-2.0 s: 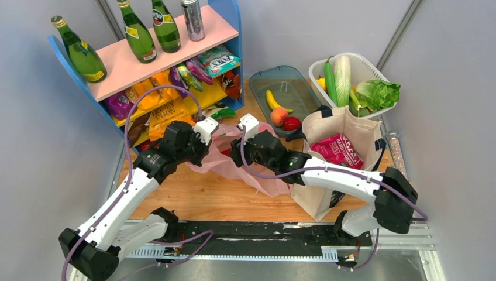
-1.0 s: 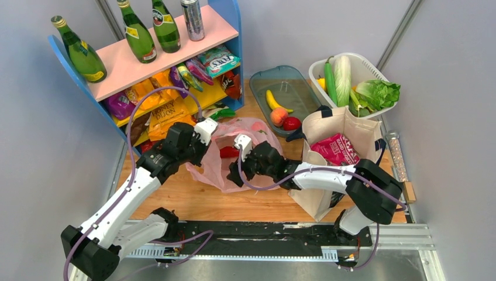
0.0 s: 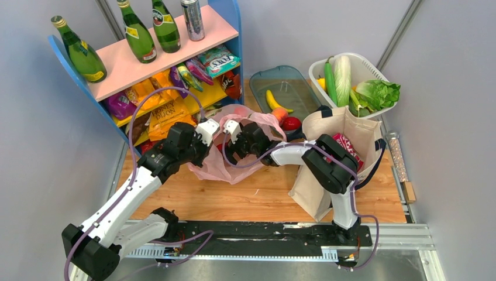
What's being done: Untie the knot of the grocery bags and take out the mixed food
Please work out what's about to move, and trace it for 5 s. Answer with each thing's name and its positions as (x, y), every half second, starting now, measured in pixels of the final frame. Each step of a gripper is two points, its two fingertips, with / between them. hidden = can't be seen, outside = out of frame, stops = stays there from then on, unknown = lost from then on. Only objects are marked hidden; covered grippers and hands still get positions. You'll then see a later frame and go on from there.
red chili pepper: (232, 147) (232, 147) hidden hidden (235, 139) (237, 138) (231, 152) (245, 120) (294, 66) (338, 52) (354, 63)
robot's left gripper: (208, 153)/(208, 153) (208, 153)/(208, 153) (208, 153)/(208, 153) (208, 153)/(208, 153) (205, 152)/(205, 152) (200, 149)/(200, 149) (192, 146)/(192, 146) (185, 143)/(185, 143) (185, 144)/(185, 144) (188, 144)/(188, 144) (189, 144)/(189, 144)
robot's right gripper: (224, 157)/(234, 140) (221, 157)/(228, 138) (228, 166)/(232, 154) (233, 162)/(235, 156) (239, 147)/(243, 142) (248, 144)/(253, 140) (244, 159)/(247, 152) (256, 132)/(261, 126) (300, 82)/(307, 80) (340, 67)/(347, 68) (357, 68)/(369, 72)

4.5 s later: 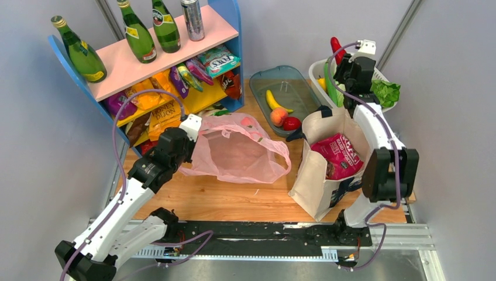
pink plastic bag: (237, 149) (238, 148) (240, 149) (242, 151) (240, 151) (242, 157) (244, 163) (244, 165) (241, 164) (235, 164) (229, 164)
red chili pepper: (338, 52) (354, 63) (355, 71) stops
beige canvas tote bag: (336, 161) (336, 161) (336, 161) (336, 161) (336, 161) (335, 161) (334, 161) (331, 161) (317, 158) (307, 156) (299, 153)
pink snack bag: (336, 154) (336, 154) (336, 154) (336, 154) (336, 154) (337, 156) (337, 157) (336, 159) (325, 156) (314, 153) (304, 150)
robot's left gripper: (188, 144)/(188, 144) (189, 144)/(189, 144) (192, 141)/(212, 153) (193, 130)/(212, 147) (222, 114)/(240, 124) (240, 151)/(248, 155) (245, 164)/(252, 166) (246, 166)/(253, 169) (248, 164)/(255, 167) (238, 154)/(252, 160) (227, 129)/(244, 139)
robot's right gripper: (340, 67)/(347, 68) (357, 68)/(369, 72) (350, 66)/(372, 73) (344, 69)/(367, 76) (317, 117)/(333, 123) (296, 138)/(312, 142) (295, 149)/(300, 149) (304, 146)/(305, 146) (299, 137)/(300, 137) (277, 134)/(281, 136) (283, 116)/(303, 117)

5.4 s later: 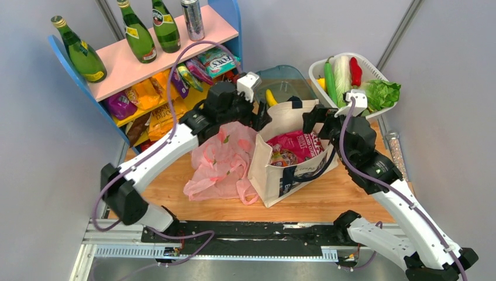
beige canvas tote bag: (291, 151) (291, 151) (295, 151) (296, 159) (300, 168) (301, 173) (298, 171) (298, 170) (287, 157) stops
pink snack bag: (295, 148) (294, 148) (300, 154) (298, 156) (296, 160) (295, 165) (293, 165) (292, 163) (308, 142) (282, 136) (253, 131)
orange Fox's candy packet: (284, 162) (282, 161) (282, 163) (281, 165) (278, 170) (276, 176) (277, 176) (277, 176) (289, 162) stops
robot's left gripper: (254, 108)/(271, 119) (265, 119)/(270, 123) (282, 122)/(282, 122) (277, 141)/(277, 141) (281, 143)/(281, 143) (284, 160)/(284, 160) (284, 158)/(284, 158) (278, 158)/(279, 159) (263, 121)/(277, 144) (254, 106)/(271, 127) (243, 119)/(262, 130)
robot's right gripper: (304, 114)/(331, 115) (306, 122)/(333, 122) (294, 137)/(317, 135) (294, 155)/(314, 158) (302, 161)/(322, 168) (299, 154)/(316, 163) (293, 141)/(309, 151) (301, 144)/(302, 144) (330, 121)/(330, 121) (290, 98)/(291, 98) (246, 110)/(246, 109)

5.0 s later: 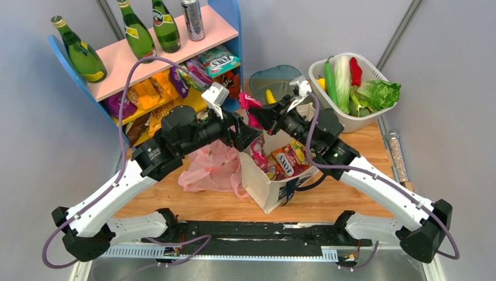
pink snack bag: (255, 131) (245, 125) (229, 129) (209, 134) (200, 129) (206, 126) (211, 128) (215, 129) (218, 129) stops
robot's left gripper: (244, 119)/(262, 131) (236, 126)/(250, 133) (240, 136)/(240, 136) (219, 128)/(219, 128) (208, 122)/(208, 122) (208, 116)/(208, 116) (219, 120)/(219, 120) (228, 123)/(228, 123) (227, 124)/(227, 124) (232, 125)/(232, 125) (235, 121)/(235, 121)
robot's right gripper: (249, 109)/(249, 108) (237, 109)/(237, 109) (230, 112)/(244, 104) (244, 131)/(259, 115) (244, 156)/(251, 139) (234, 144)/(246, 122) (242, 142)/(247, 133) (232, 137)/(237, 136) stops

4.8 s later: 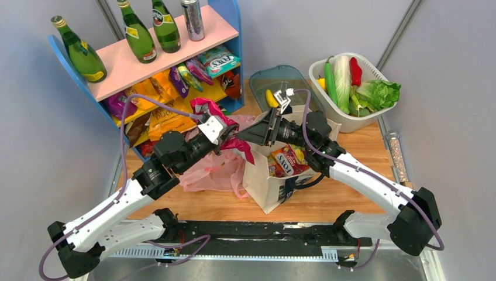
pink snack bag: (222, 129) (220, 125) (218, 121) (219, 118) (219, 120) (220, 119) (221, 113) (222, 109) (221, 108) stops
robot's left gripper: (236, 124)/(236, 124) (234, 121)/(234, 121) (230, 121)/(230, 121) (198, 115)/(220, 136) (172, 120)/(199, 135) (163, 120)/(192, 132) (164, 119)/(192, 132) (169, 119)/(197, 132) stops
robot's right gripper: (235, 134)/(239, 136) (227, 140)/(235, 138) (226, 139)/(228, 138) (231, 131)/(232, 130) (225, 132)/(225, 133) (229, 131)/(229, 131) (229, 122)/(229, 122) (229, 115)/(229, 116) (228, 112)/(228, 113) (226, 110)/(226, 111) (226, 106)/(226, 106)

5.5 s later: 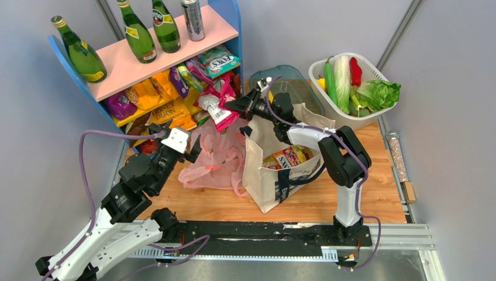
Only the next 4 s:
beige canvas tote bag: (286, 156) (285, 156) (285, 155) (285, 155) (285, 155) (289, 160) (294, 163) stops
pink snack bag: (218, 104) (213, 101) (209, 98) (206, 96) stops
orange Fox's candy packet: (287, 159) (286, 159) (285, 158) (285, 159) (284, 159) (289, 163) (294, 167) stops
robot's left gripper: (174, 120)/(200, 133) (174, 120)/(200, 133) (174, 120)/(200, 133) (175, 119)/(201, 133) (176, 120)/(201, 133) (177, 120)/(202, 134) (178, 120)/(203, 134) (206, 114)/(227, 133) (259, 115)/(273, 133)
robot's right gripper: (225, 104)/(225, 104) (219, 104)/(220, 105) (215, 98)/(215, 99) (208, 96)/(209, 97) (206, 94)/(209, 98) (209, 96)/(217, 105) (212, 101)/(223, 107) (231, 88)/(245, 86) (297, 110)/(318, 112)

